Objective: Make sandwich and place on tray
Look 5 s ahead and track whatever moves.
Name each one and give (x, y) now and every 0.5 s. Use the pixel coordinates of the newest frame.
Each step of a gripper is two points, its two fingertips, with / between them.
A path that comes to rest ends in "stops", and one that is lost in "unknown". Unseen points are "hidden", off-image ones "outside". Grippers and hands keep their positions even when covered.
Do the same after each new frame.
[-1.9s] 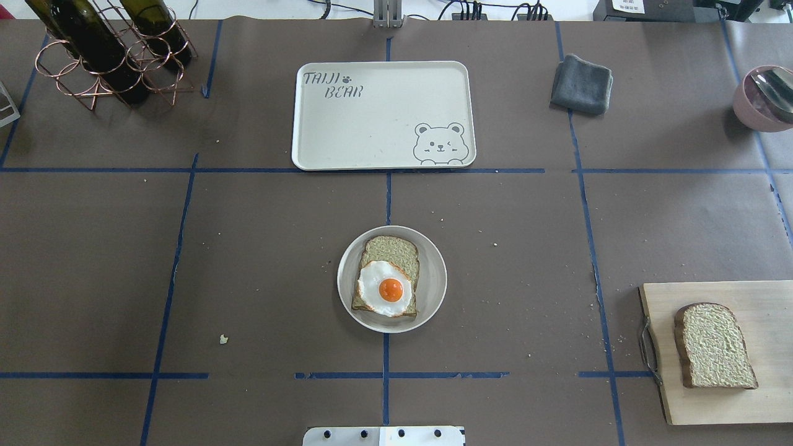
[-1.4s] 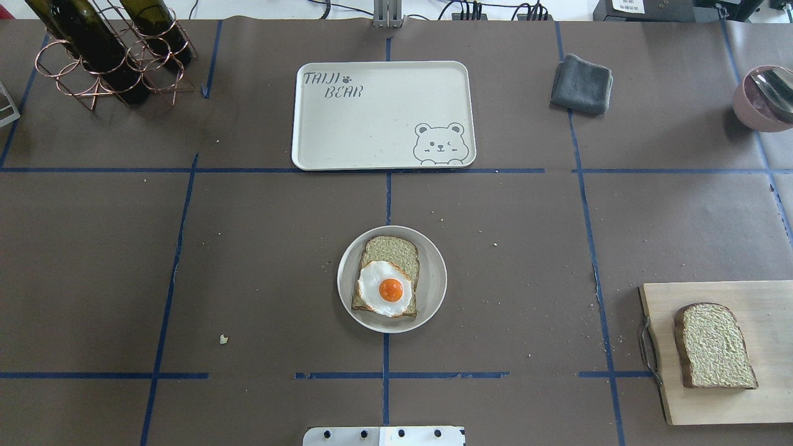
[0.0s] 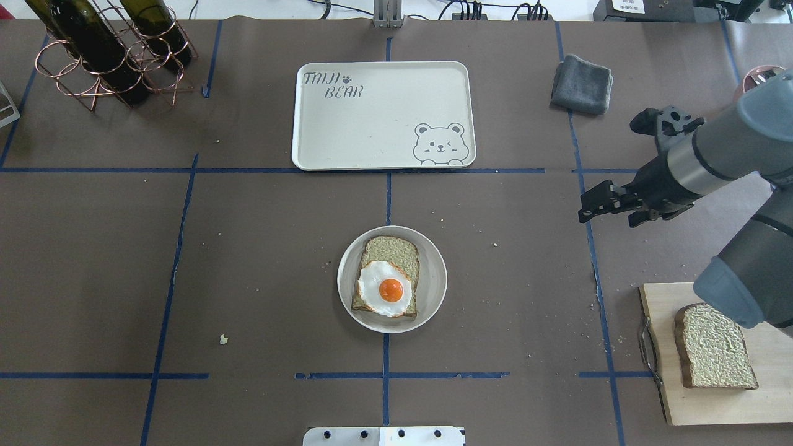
bread slice: (715, 347) (715, 347) (715, 347) (715, 347) (715, 347) (717, 347) (722, 349) (720, 349) (713, 348) (687, 336) (643, 313)
robot's right gripper: (584, 218)/(630, 222) (599, 253)/(646, 259) (676, 292)/(719, 297) (702, 312)/(743, 318) (709, 332)/(749, 337) (714, 339)/(747, 343) (722, 345)/(740, 347) (726, 346)/(734, 347) (728, 346)/(733, 346) (728, 346)/(731, 347) (684, 320)/(686, 320)

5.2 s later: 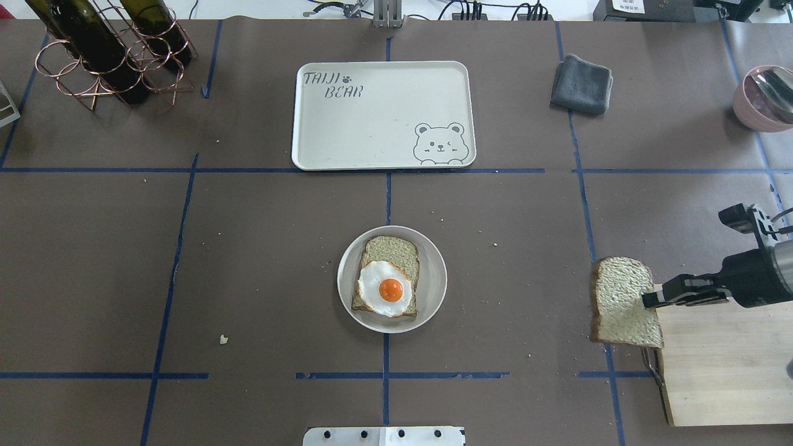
bread slice: (626, 304) (515, 262) (439, 256) (398, 261) (388, 272) stops
robot's left gripper: outside outside outside outside outside outside outside outside (65, 186)/(104, 189) (237, 257)/(280, 252) (303, 299)/(340, 294)
robot's right gripper: (643, 300)/(645, 300) (534, 259)/(537, 260) (451, 250)/(454, 251) (419, 258)/(423, 259) (413, 270)/(416, 270) (412, 271)/(416, 272) (412, 271)/(417, 272) (399, 266)/(432, 273) (424, 240)/(468, 252) (515, 232)/(559, 246) (550, 241)/(595, 252)

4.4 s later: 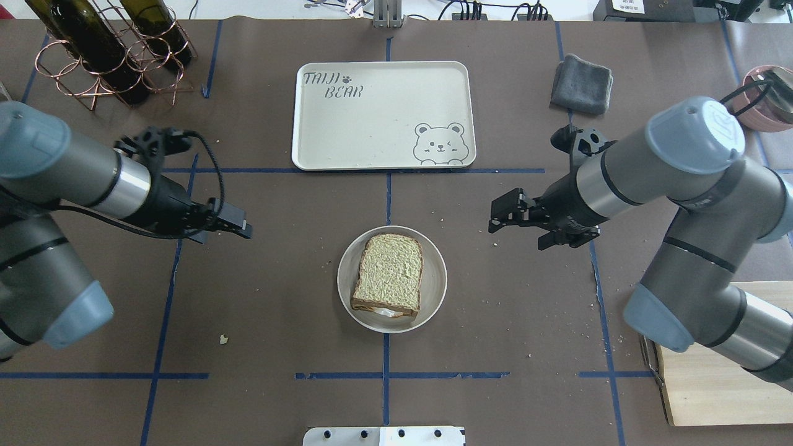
bread slice: (388, 274) (388, 274) (388, 274) (390, 274) (392, 274) (392, 273) (398, 234) (405, 168) (404, 118) (393, 113) (392, 109)
round white plate: (392, 279) (392, 279) (392, 279) (393, 279) (395, 279) (396, 279) (400, 241) (406, 176) (405, 128) (393, 123) (392, 119)
bread slice: (387, 276) (387, 276) (387, 276) (388, 276) (390, 276) (391, 276) (397, 239) (403, 176) (404, 128) (393, 123) (392, 119)
fried egg: (385, 289) (385, 289) (385, 289) (387, 289) (389, 289) (390, 288) (397, 250) (404, 184) (405, 134) (395, 130) (393, 125)
robot's left gripper: (203, 238)/(245, 234) (296, 295)/(336, 290) (323, 300)/(343, 298) (338, 291)/(354, 289) (341, 285)/(354, 283) (344, 284)/(349, 283) (351, 259)/(354, 259) (360, 173)/(362, 171) (360, 148)/(362, 146) (352, 144)/(354, 143) (348, 135)/(352, 133)
robot's right gripper: (493, 229)/(538, 244) (548, 241)/(593, 251) (552, 242)/(598, 253) (555, 243)/(601, 253) (556, 244)/(601, 254) (556, 243)/(601, 254) (563, 246)/(609, 257) (578, 254)/(624, 265) (592, 262)/(636, 272) stops

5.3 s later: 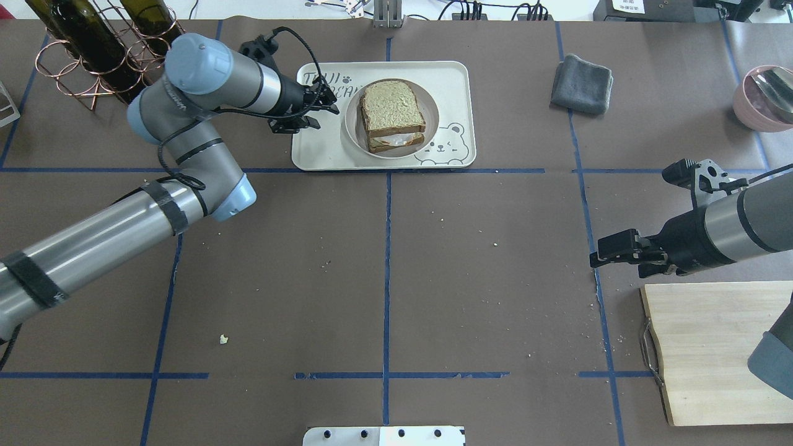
robot's left gripper: (316, 124)/(330, 113) (207, 124)/(225, 113) (25, 118)/(48, 122) outside outside outside outside outside outside outside outside
robot's right gripper: (593, 260)/(637, 270) (638, 227)/(682, 239) (735, 195)/(785, 198) outside outside outside outside outside outside outside outside

